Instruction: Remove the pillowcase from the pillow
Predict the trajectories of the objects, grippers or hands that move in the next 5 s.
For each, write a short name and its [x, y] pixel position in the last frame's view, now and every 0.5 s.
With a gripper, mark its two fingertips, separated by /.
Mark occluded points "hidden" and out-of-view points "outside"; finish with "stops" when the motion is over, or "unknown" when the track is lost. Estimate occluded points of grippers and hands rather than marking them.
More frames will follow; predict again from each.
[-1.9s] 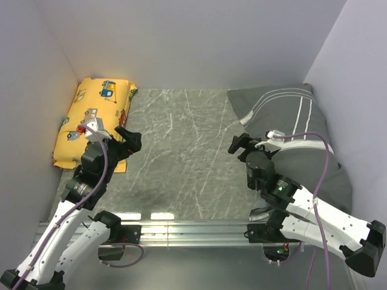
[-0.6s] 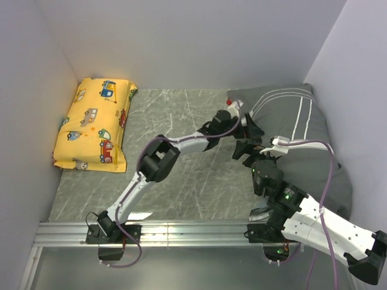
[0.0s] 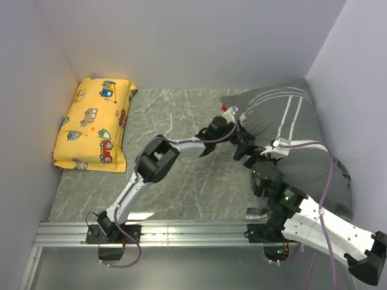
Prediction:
grey-blue pillowcase: [293, 149] [236, 154] [220, 144] [204, 135] [194, 122] [194, 117] [193, 118] [189, 121] [190, 122] [192, 123] [195, 123]
robot's left gripper: [254, 138]/[254, 138] [210, 138]/[210, 138] [196, 143]/[196, 143] [213, 128]/[213, 128] [194, 92]/[194, 92] [198, 89]/[198, 89] [195, 88]/[210, 85] [200, 121]/[216, 122] [195, 122]/[195, 122] [197, 131]/[215, 135] [202, 139]/[217, 144]
robot's right gripper: [240, 142]/[260, 148] [233, 143]/[253, 147] [207, 147]/[230, 141] [221, 140]/[245, 136] [229, 126]/[253, 127] [233, 120]/[253, 124] [235, 113]/[235, 113] [229, 117]/[229, 117] [229, 119]/[244, 122] [232, 138]/[247, 141] [230, 141]/[239, 143]

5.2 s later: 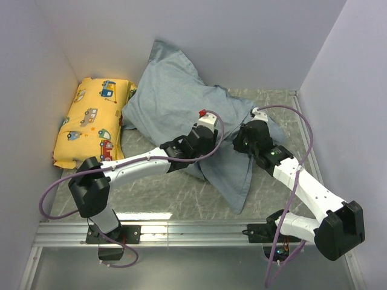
grey-blue pillowcase: [196, 123] [196, 123] [191, 122] [191, 122] [190, 122] [188, 121] stops
robot's left gripper: [205, 140]/[214, 143] [197, 128]/[197, 128] [167, 112]/[167, 112] [174, 117]/[174, 117] [172, 115]/[172, 115] [168, 110]/[168, 110] [174, 112]/[183, 111] [168, 106]/[183, 105] [193, 109]/[210, 111] [209, 129]/[228, 133] [219, 127]/[219, 127]
robot's right gripper: [234, 141]/[236, 142] [237, 141]/[237, 141] [245, 143]/[245, 143] [208, 122]/[225, 122] [226, 133]/[226, 133] [239, 149]/[239, 149] [234, 149]/[234, 149] [234, 150]/[234, 150] [235, 150]/[235, 150] [237, 151]/[237, 151] [234, 142]/[244, 145]

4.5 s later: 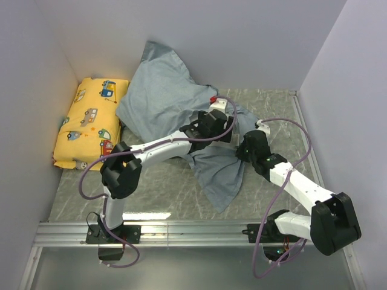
grey-blue pillowcase: [186, 121] [186, 122] [185, 123] [183, 120] [178, 121] [177, 121] [175, 123] [176, 124] [179, 126] [180, 123] [180, 121]
white pillow: [191, 121] [191, 122] [191, 122] [189, 119] [184, 120] [182, 121] [181, 122] [184, 121] [189, 117] [190, 115] [190, 111]
robot's left gripper: [209, 129]/[228, 133] [219, 127]/[219, 127] [218, 128]/[218, 128] [201, 118]/[201, 118] [190, 121]/[190, 121] [183, 131]/[183, 131] [179, 133]/[179, 133] [180, 126]/[180, 126] [200, 107]/[200, 107] [210, 105]/[210, 105] [210, 101]/[210, 101]
robot's right gripper: [237, 151]/[237, 151] [233, 142]/[244, 145] [231, 126]/[243, 128] [254, 126]/[254, 126] [238, 128]/[238, 128] [234, 128]/[237, 131] [232, 127]/[237, 133] [228, 127]/[236, 133] [247, 123]/[259, 132] [216, 137]/[231, 139] [218, 155]/[235, 156]

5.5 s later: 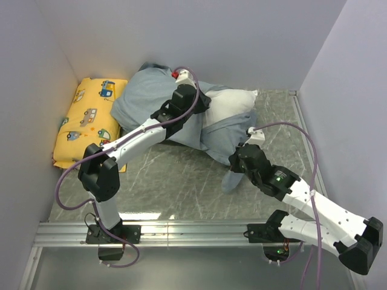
grey-blue pillowcase: [180, 120] [180, 117] [180, 115] [178, 115] [175, 115] [174, 116] [173, 116] [171, 118] [174, 119] [188, 120] [202, 120]
white pillow: [190, 110] [190, 105] [186, 99] [185, 98] [184, 98] [184, 98] [184, 100] [187, 108] [198, 115] [220, 118] [232, 118]
robot's left gripper: [209, 98]/[209, 98] [201, 86]/[201, 86] [192, 75]/[192, 75] [192, 75]/[192, 75] [190, 73]/[190, 73] [188, 72]/[188, 72] [186, 73]/[186, 73] [198, 86]/[198, 86] [214, 98]/[214, 98] [242, 104]/[242, 104] [224, 104]/[239, 105]
robot's right gripper: [231, 158]/[231, 158] [230, 152]/[230, 152] [234, 165]/[234, 165] [223, 172]/[223, 172] [216, 175]/[216, 175] [214, 174]/[214, 174] [214, 178]/[217, 179] [222, 155]/[237, 157] [217, 150]/[236, 154] [246, 143]/[246, 143] [260, 137]/[260, 137]

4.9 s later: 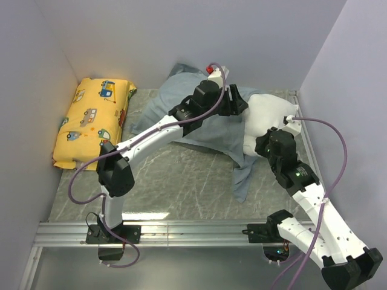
grey-blue pillowcase: [202, 120] [204, 120] [204, 120] [204, 120] [202, 121] [185, 126] [184, 132] [186, 131] [195, 131] stops
white pillow: [232, 118] [233, 117] [233, 117] [233, 117] [233, 117] [222, 120] [227, 124] [228, 125] [231, 142] [232, 146] [232, 146]
robot's left gripper: [235, 105]/[247, 105] [169, 106]/[182, 101] [169, 112]/[177, 106] [166, 115]/[176, 107] [172, 109]/[172, 108] [135, 85]/[135, 85] [150, 120]/[150, 120] [149, 139]/[149, 139] [151, 145]/[151, 145] [154, 146]/[154, 146] [152, 148]/[152, 148]
robot's right gripper: [259, 139]/[259, 139] [259, 134]/[259, 134] [259, 133]/[259, 133] [259, 133]/[259, 133] [259, 132]/[259, 133] [265, 123]/[266, 123] [266, 126]/[280, 132] [266, 128]/[282, 134] [271, 119]/[286, 124] [255, 118]/[272, 125] [259, 130]/[276, 140]

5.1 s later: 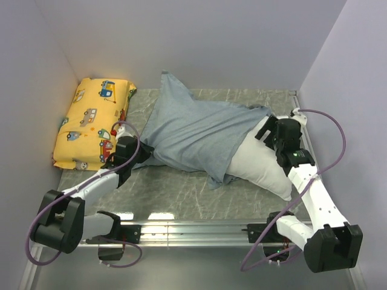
grey-blue pillowcase: [195, 132] [193, 133] [184, 134] [182, 137] [178, 140] [173, 141] [172, 146] [172, 145] [174, 143] [173, 140] [169, 137]
white pillow: [232, 146] [229, 141] [218, 141] [216, 143] [218, 142] [221, 141] [219, 145] [219, 145] [220, 143] [223, 141] [227, 139]
robot's left gripper: [152, 148]/[152, 148] [148, 142]/[153, 140] [160, 90]/[174, 86] [179, 105]/[185, 105] [163, 95]/[163, 95] [114, 92]/[114, 92] [141, 101]/[141, 101] [147, 90]/[151, 89] [151, 122]/[169, 119] [157, 140]/[157, 140] [124, 131]/[124, 131]
robot's right gripper: [260, 131]/[277, 141] [257, 131]/[257, 131] [247, 133]/[247, 133] [249, 134]/[249, 134] [255, 132]/[255, 132] [271, 131]/[271, 131] [239, 126]/[255, 129] [231, 140]/[231, 140] [233, 131]/[233, 131] [234, 130]/[234, 130] [246, 124]/[246, 124]

